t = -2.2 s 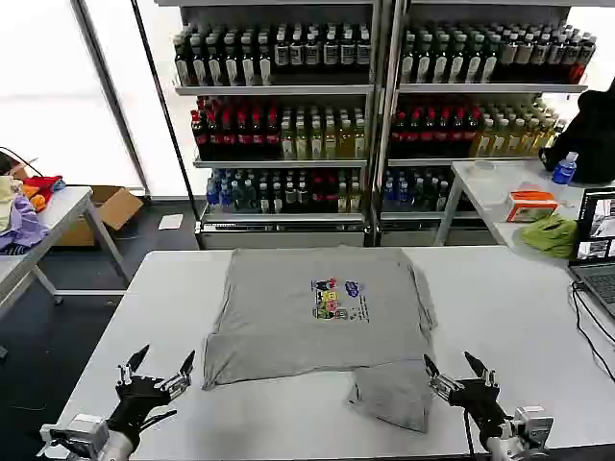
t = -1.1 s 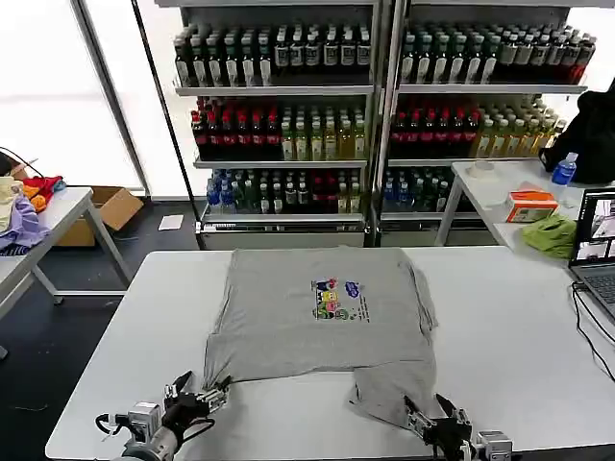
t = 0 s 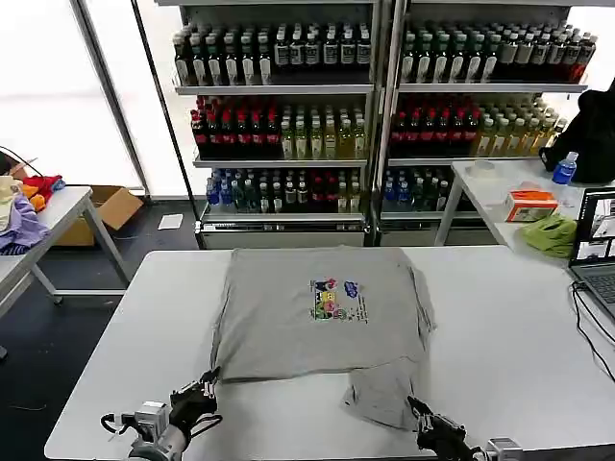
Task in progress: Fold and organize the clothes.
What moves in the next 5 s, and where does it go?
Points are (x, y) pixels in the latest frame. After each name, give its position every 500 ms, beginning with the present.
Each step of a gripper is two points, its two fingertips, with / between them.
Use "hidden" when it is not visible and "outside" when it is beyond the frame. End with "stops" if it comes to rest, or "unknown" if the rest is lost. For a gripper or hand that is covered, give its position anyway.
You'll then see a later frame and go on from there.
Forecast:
gray printed shirt: (325, 320) (320, 325) (314, 330) (311, 333) (311, 333) (310, 339) (309, 345) (308, 338) (307, 326) (307, 314) (307, 311)
robot's left gripper: (217, 367)/(217, 367) (199, 381)/(199, 381) (197, 388)/(197, 388) (198, 387)/(198, 387) (198, 386)/(198, 386) (198, 388)/(198, 388) (197, 394)/(197, 394) (193, 371)/(193, 371) (192, 340)/(192, 340) (185, 324)/(213, 319) (171, 320)/(202, 315)
robot's right gripper: (411, 398)/(411, 398) (413, 420)/(413, 420) (403, 427)/(439, 427) (397, 418)/(397, 418) (388, 422)/(388, 422) (398, 433)/(398, 433) (390, 436)/(390, 436) (396, 363)/(396, 363) (394, 312)/(394, 312) (373, 306)/(401, 309) (384, 304)/(412, 307)

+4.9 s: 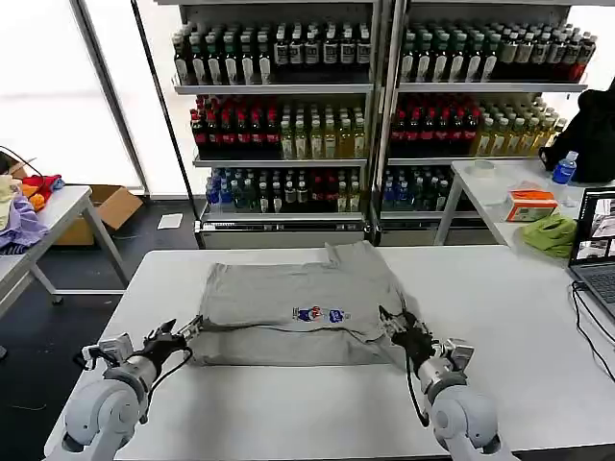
gray printed shirt: (307, 311) (307, 311) (307, 311) (307, 312) (308, 320) (309, 344) (307, 359) stops
robot's left gripper: (174, 320)/(204, 315) (180, 343)/(210, 339) (191, 348)/(205, 346) (198, 348)/(198, 348) (194, 355)/(194, 355) (189, 390)/(189, 390) (157, 407)/(194, 403) (124, 383)/(161, 380) (160, 335)/(190, 336) (182, 311)/(209, 313) (190, 303)/(216, 305)
robot's right gripper: (380, 305)/(408, 308) (390, 323)/(421, 324) (400, 349)/(400, 349) (401, 358)/(401, 358) (403, 370)/(403, 370) (416, 394)/(416, 394) (407, 400)/(441, 396) (415, 347)/(447, 341) (392, 282)/(418, 277) (372, 268)/(396, 264) (360, 272)/(383, 269)

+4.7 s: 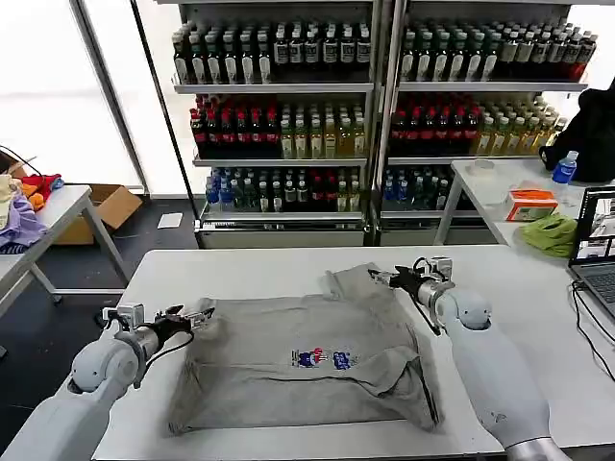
gray printed shirt: (307, 360) (307, 360) (307, 360) (307, 360) (308, 358) (308, 357) (306, 369) (310, 383) stops
robot's left gripper: (186, 305)/(212, 307) (204, 303)/(208, 304) (206, 312)/(206, 312) (211, 309)/(211, 309) (208, 296)/(208, 296) (199, 293)/(199, 293) (191, 314)/(191, 314) (180, 360)/(212, 367) (161, 369)/(195, 377) (169, 370)/(205, 371) (184, 375)/(215, 372)
robot's right gripper: (369, 270)/(392, 267) (369, 274)/(369, 274) (366, 278)/(366, 278) (370, 277)/(370, 277) (376, 267)/(376, 267) (390, 266)/(390, 266) (408, 314)/(408, 314) (402, 352)/(428, 352) (424, 345)/(452, 345) (449, 314)/(483, 310) (465, 306)/(501, 303)

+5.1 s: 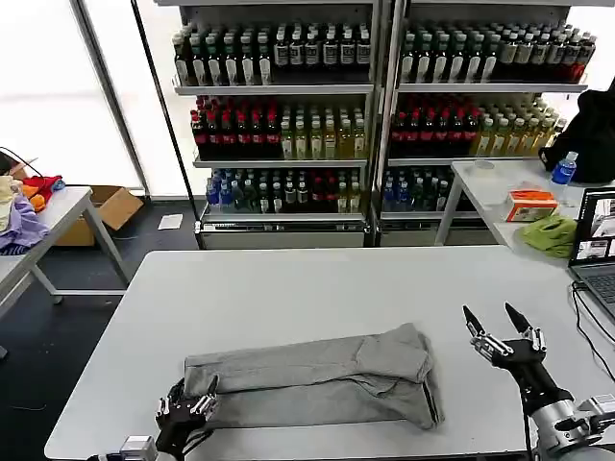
gray printed shirt: (311, 383) (317, 382) (298, 379) (209, 369) (205, 361) (233, 363) (239, 369) stops
robot's left gripper: (185, 376)/(214, 374) (205, 380)/(205, 380) (193, 367)/(193, 367) (103, 345)/(103, 345) (87, 304)/(87, 304) (195, 304)/(195, 304) (247, 339)/(277, 339) (250, 331)/(282, 333) (181, 327)/(213, 327) (164, 343)/(195, 341) (188, 350)/(188, 350)
robot's right gripper: (468, 305)/(504, 303) (479, 297)/(513, 298) (475, 290)/(508, 292) (469, 284)/(500, 286) (465, 285)/(496, 288) (462, 292)/(493, 295) (459, 298)/(490, 300) (452, 300)/(483, 302) (448, 300)/(480, 301) (452, 300)/(483, 301) (453, 300)/(485, 301)

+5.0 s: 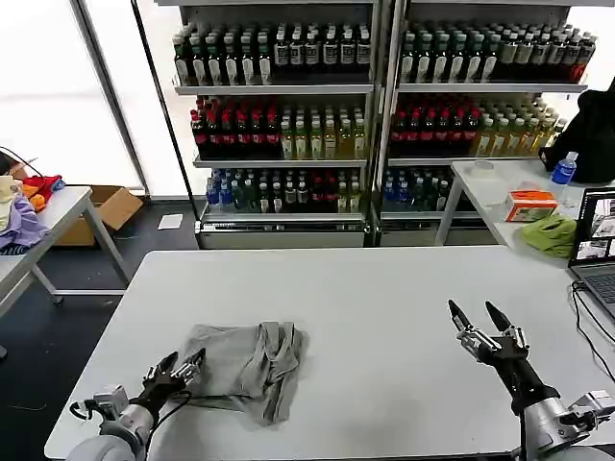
gray printed shirt: (238, 370) (213, 367) (188, 364) (151, 346) (134, 330) (206, 336) (248, 355) (248, 355) (248, 355) (250, 355) (269, 352)
robot's left gripper: (188, 350)/(188, 350) (199, 348)/(199, 348) (166, 345)/(166, 344) (70, 319)/(70, 318) (98, 288)/(99, 288) (211, 310)/(242, 305) (302, 316)/(329, 307) (232, 283)/(261, 277) (150, 283)/(186, 281) (121, 296)/(160, 295) (106, 302)/(145, 300)
robot's right gripper: (453, 300)/(485, 301) (454, 299)/(485, 300) (455, 298)/(486, 299) (451, 295)/(482, 296) (455, 296)/(486, 297) (446, 304)/(478, 304) (413, 327)/(443, 327) (358, 342)/(385, 339) (303, 355)/(330, 349) (296, 357)/(296, 357) (307, 351)/(307, 351)

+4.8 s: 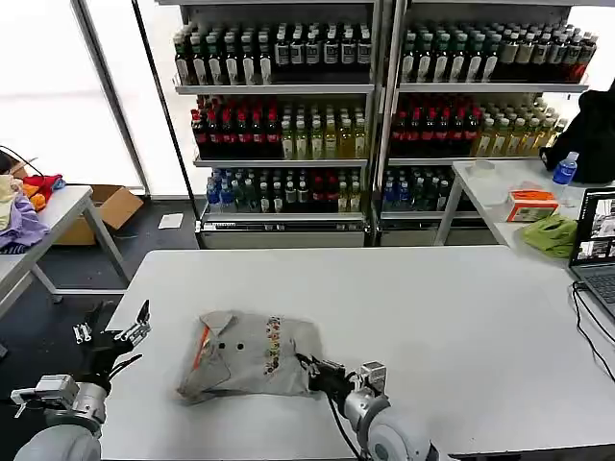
gray printed shirt: (251, 354) (297, 350) (333, 346) stops
robot's left gripper: (108, 302)/(148, 299) (107, 303)/(146, 300) (115, 302)/(153, 299) (112, 303)/(151, 299) (111, 307)/(150, 304) (115, 309)/(154, 306) (116, 307)/(154, 304) (119, 308)/(158, 306) (141, 320)/(181, 321) (155, 331)/(194, 333) (157, 332)/(196, 335)
robot's right gripper: (296, 356)/(296, 356) (341, 346)/(341, 346) (372, 340)/(401, 332) (379, 312)/(410, 304) (317, 303)/(345, 292) (310, 315)/(335, 301) (315, 299)/(342, 286) (354, 287)/(385, 276) (406, 317)/(439, 310) (443, 330)/(479, 326) (454, 334)/(490, 332)

